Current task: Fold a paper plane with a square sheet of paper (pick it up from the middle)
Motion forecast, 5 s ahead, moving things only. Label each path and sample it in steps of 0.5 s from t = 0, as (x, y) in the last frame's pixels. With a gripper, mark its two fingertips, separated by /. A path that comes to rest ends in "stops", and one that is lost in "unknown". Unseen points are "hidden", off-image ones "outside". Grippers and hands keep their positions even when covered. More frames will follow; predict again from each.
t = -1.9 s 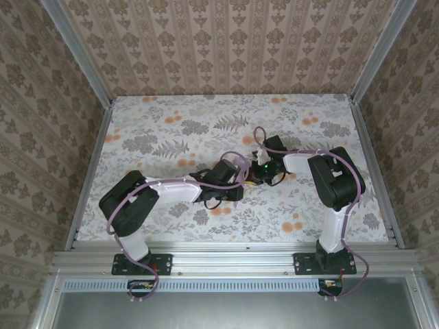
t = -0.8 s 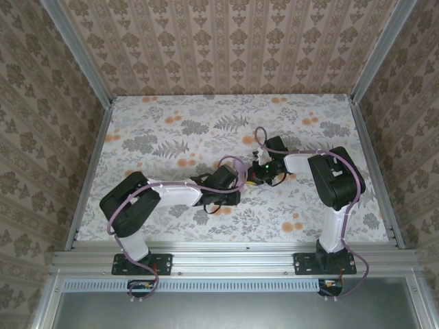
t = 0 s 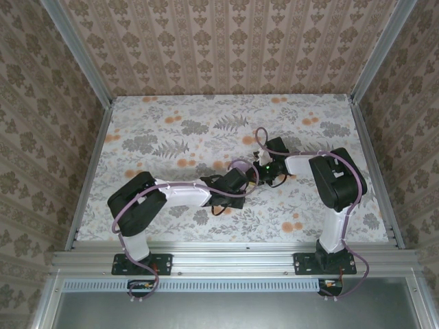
robot's left gripper: (238, 200)/(240, 201) (238, 201)/(239, 201) (238, 201)/(239, 201) (238, 200)/(239, 201) (238, 201)/(240, 202) (237, 195)/(241, 196) (241, 195)/(244, 195) (243, 200)/(245, 201) (244, 206)/(246, 207) (245, 213)/(246, 213) (240, 196)/(242, 196)

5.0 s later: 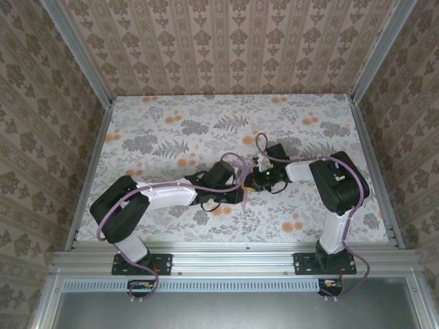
robot's left gripper: (240, 196)/(242, 197) (238, 184)/(240, 184) (238, 185)/(240, 185) (239, 184)/(240, 184) (239, 185)/(241, 184) (239, 184)/(240, 184) (239, 176)/(241, 176) (234, 164)/(236, 163) (231, 158)/(234, 158) (223, 147)/(233, 146) (230, 178)/(244, 179)
robot's right gripper: (243, 187)/(243, 187) (243, 187)/(243, 187) (243, 187)/(243, 187) (245, 186)/(246, 186) (240, 198)/(240, 198) (241, 201)/(242, 202) (242, 202)/(242, 202) (242, 202)/(242, 203) (241, 203)/(242, 203) (244, 185)/(249, 187) (264, 176)/(270, 180)

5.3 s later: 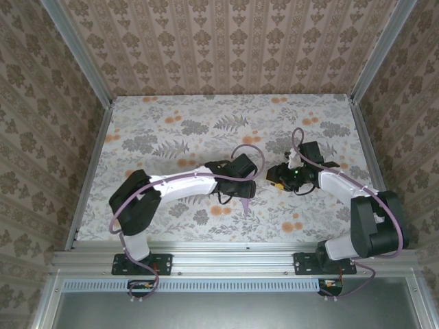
robot's left gripper: (236, 189)/(249, 191) (238, 192)/(247, 194) (236, 194)/(242, 195) (236, 193)/(238, 193) (236, 191)/(237, 191) (236, 188)/(236, 188) (236, 187)/(237, 187) (235, 189)/(236, 189) (234, 190)/(235, 190) (231, 191)/(234, 191) (226, 192)/(231, 191)
robot's right gripper: (265, 178)/(271, 183) (265, 182)/(271, 187) (264, 183)/(270, 187) (262, 185)/(268, 189) (248, 190)/(255, 195) (243, 193)/(249, 198) (240, 192)/(246, 198) (239, 193)/(244, 197) (239, 194)/(241, 195) (238, 195)/(240, 195) (236, 195)/(237, 195)

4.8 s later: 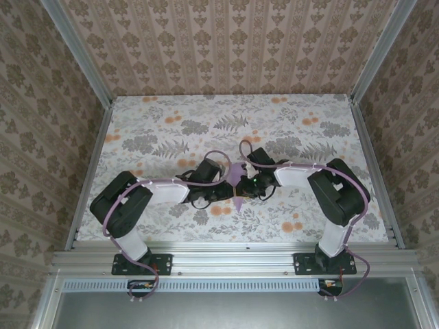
robot's left gripper: (228, 194)/(232, 194) (217, 187)/(226, 185) (202, 191)/(213, 188) (204, 193)/(214, 191) (206, 197)/(216, 194) (212, 193)/(223, 190) (211, 182)/(225, 182) (190, 165)/(211, 174) (143, 163)/(167, 164) (137, 157)/(160, 158) (136, 153)/(159, 154)
robot's right gripper: (236, 195)/(239, 196) (246, 192)/(246, 192) (252, 194)/(253, 194) (249, 194)/(253, 193) (247, 195)/(253, 193) (246, 195)/(253, 192) (242, 186)/(252, 182) (251, 173)/(264, 168) (277, 156)/(300, 154) (296, 148)/(318, 150) (292, 154)/(314, 154)

